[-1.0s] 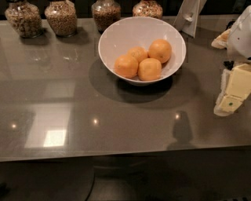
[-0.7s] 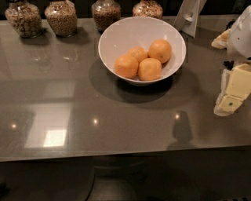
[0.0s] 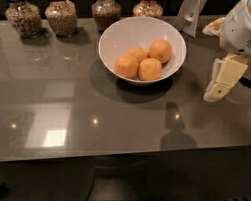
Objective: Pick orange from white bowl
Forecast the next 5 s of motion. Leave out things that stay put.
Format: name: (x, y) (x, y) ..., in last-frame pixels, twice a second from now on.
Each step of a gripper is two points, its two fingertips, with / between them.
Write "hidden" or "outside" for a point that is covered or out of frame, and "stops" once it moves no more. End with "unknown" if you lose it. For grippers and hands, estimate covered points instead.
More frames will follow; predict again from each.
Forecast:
robot gripper: (207, 99)/(204, 32) (194, 81)/(188, 20) (180, 67)/(176, 13) (171, 58)/(169, 9) (170, 57)/(167, 7) (168, 58)/(160, 12) (166, 60)/(156, 22) (164, 60)/(155, 32) (166, 64)/(155, 36) (165, 64)/(154, 37) (164, 64)/(154, 39)

